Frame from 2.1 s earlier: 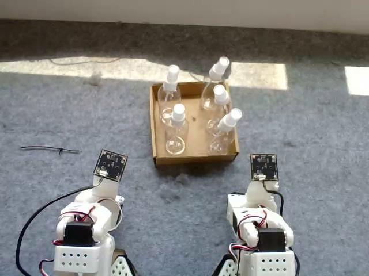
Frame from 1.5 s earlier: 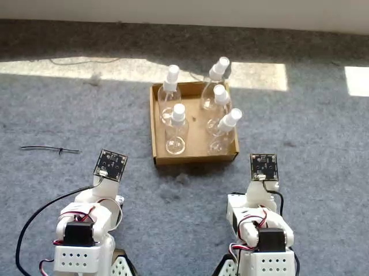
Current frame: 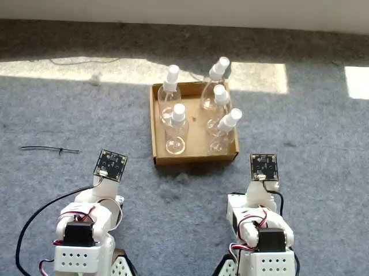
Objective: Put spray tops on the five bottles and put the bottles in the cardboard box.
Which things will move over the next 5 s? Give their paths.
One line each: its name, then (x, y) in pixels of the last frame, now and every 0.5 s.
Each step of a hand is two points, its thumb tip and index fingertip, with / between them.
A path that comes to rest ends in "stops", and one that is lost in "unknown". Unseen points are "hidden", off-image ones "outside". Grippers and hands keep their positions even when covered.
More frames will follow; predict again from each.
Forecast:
clear plastic bottle: (221, 139) (221, 139) (221, 139) (221, 139) (221, 139) (221, 139) (221, 139) (221, 139) (207, 130) (195, 122) (198, 121)
white spray top: (217, 74) (217, 74) (217, 74) (217, 74) (217, 74) (226, 62) (248, 33) (270, 5) (282, 55) (292, 95) hidden
white spray top: (220, 99) (220, 99) (220, 99) (220, 99) (220, 99) hidden hidden hidden hidden (247, 96) (165, 136)
white spray top: (228, 124) (228, 124) (228, 124) (228, 124) (228, 124) hidden hidden hidden hidden (281, 92) hidden
hand on the left: outside outside outside outside outside (233, 80)/(219, 67) (236, 56)/(223, 43) (240, 32)/(227, 20) (264, 57)/(247, 42) (259, 83)/(235, 65) (182, 126)/(146, 114)
hand on the right: outside outside outside outside outside (258, 65)/(228, 34) outside outside outside (287, 86)/(270, 72) (240, 100)/(237, 82)

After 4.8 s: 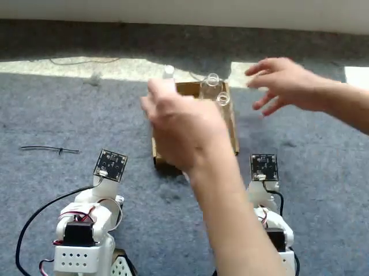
cardboard box: (194, 123) (215, 111) (232, 107) (246, 107) (251, 111) (255, 116) (256, 120) (248, 121) (256, 120) (242, 121) (220, 125)
clear plastic bottle: hidden (187, 102) (202, 99) (215, 96) (222, 97) (227, 99) (229, 101) (222, 103) (229, 101) (216, 102) (195, 105)
clear plastic bottle: hidden (193, 122) hidden hidden hidden hidden (154, 237) (178, 163) (179, 172) (159, 181) (155, 177)
clear plastic bottle: (209, 96) (223, 87) (232, 82) (240, 79) (246, 83) (253, 89) (257, 93) (250, 95) (257, 94) (244, 95) (223, 98)
clear plastic bottle: (219, 116) (233, 105) (248, 103) (261, 103) (267, 107) (271, 112) (272, 117) (265, 118) (272, 117) (258, 118) (237, 118)
clear plastic bottle: hidden (212, 116) (227, 114) (240, 114) (246, 117) (250, 121) (251, 124) (243, 126) (252, 125) (238, 126) (217, 129)
white spray top: (168, 84) (182, 87) (188, 64) (192, 34) (182, 60) (168, 100) (158, 129) (158, 129) (167, 133) (157, 135) (158, 135)
white spray top: hidden (180, 110) hidden hidden hidden hidden (163, 156) (163, 156) (171, 159) (149, 160) (146, 161)
white spray top: hidden (159, 162) hidden hidden hidden hidden (192, 161) (191, 162) (193, 162) (165, 160) (158, 159)
white spray top: (170, 129) (151, 148) (138, 153) (126, 154) stops
white spray top: hidden (153, 158) (161, 156) (170, 153) (173, 152) (173, 152) (173, 152) (173, 152) (180, 151) (163, 143) (164, 144)
hand on the left: (186, 99)/(153, 82) (167, 131)/(135, 119) (180, 83)/(150, 76) (203, 20)/(175, 20) (194, 79)/(167, 76) (177, 168)/(152, 160) (175, 215)/(144, 198) (215, 147)/(161, 111) (203, 153)/(163, 128) (168, 148)/(145, 144) (172, 143)/(142, 132)
hand on the right: (248, 85)/(246, 73) (247, 101)/(252, 76) (262, 99)/(268, 73) (277, 97)/(281, 72) (283, 103)/(289, 79) (288, 111)/(295, 89) (290, 118)/(298, 97) (284, 121)/(291, 101) (290, 119)/(298, 99) (277, 121)/(285, 100) (250, 125)/(249, 97)

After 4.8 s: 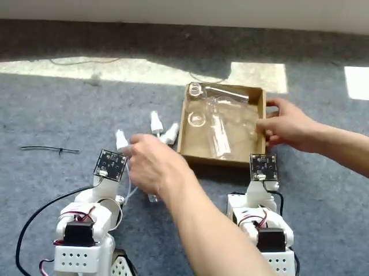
cardboard box: (222, 125) (217, 126) (215, 124) (214, 121) (212, 119) (206, 110) (205, 109) (202, 107) (199, 104) (197, 95) (194, 100)
clear plastic bottle: (196, 105) (192, 104) (190, 121) (190, 146) (189, 172) (184, 172) (187, 170) (195, 166) (195, 166) (193, 165) (187, 162)
clear plastic bottle: (155, 177) hidden hidden hidden (176, 184) (170, 181) (168, 182) (169, 179) (170, 178) (171, 180) (171, 185)
clear plastic bottle: (225, 98) (221, 99) (235, 105) (260, 115) (284, 125) (286, 133) (276, 150) (271, 148) (272, 148) (275, 148) (276, 148)
clear plastic bottle: (239, 120) (232, 115) (238, 117) (251, 123) (265, 128) (264, 133) (249, 151) (242, 149) stops
clear plastic bottle: (219, 129) (213, 127) (209, 128) (207, 130) (204, 131) (205, 119) (198, 118) (197, 103) (202, 97) (209, 161) (202, 166)
white spray top: (158, 135) (158, 135) (158, 135) (157, 134) (156, 134) (149, 133) (145, 131) (138, 128) stops
white spray top: (144, 161) (148, 161) (149, 161) (149, 161) (148, 161) (140, 164) (138, 164) stops
white spray top: (159, 158) (157, 162) (157, 163) (156, 163) (156, 163) (151, 166) stops
white spray top: (163, 144) (165, 142) (165, 141) (164, 141) (163, 141) (157, 140) (154, 138) (149, 135) stops
hand on the left: (159, 150)/(130, 140) (197, 129)/(166, 116) (209, 134)/(174, 121) (206, 153)/(168, 141) (203, 172)/(162, 161) (192, 160)/(149, 142) (191, 149)/(149, 129) (199, 111)/(167, 87) (219, 106)/(184, 87) (231, 149)/(191, 138) (213, 152)/(178, 133)
hand on the right: (257, 124)/(265, 103) (236, 127)/(217, 86) (237, 127)/(218, 88) (248, 127)/(244, 98) (259, 127)/(270, 109) (263, 128)/(278, 115) (263, 139)/(280, 119) (251, 129)/(258, 104) (231, 99)/(243, 83) (237, 86)/(247, 71) (255, 87)/(259, 75)

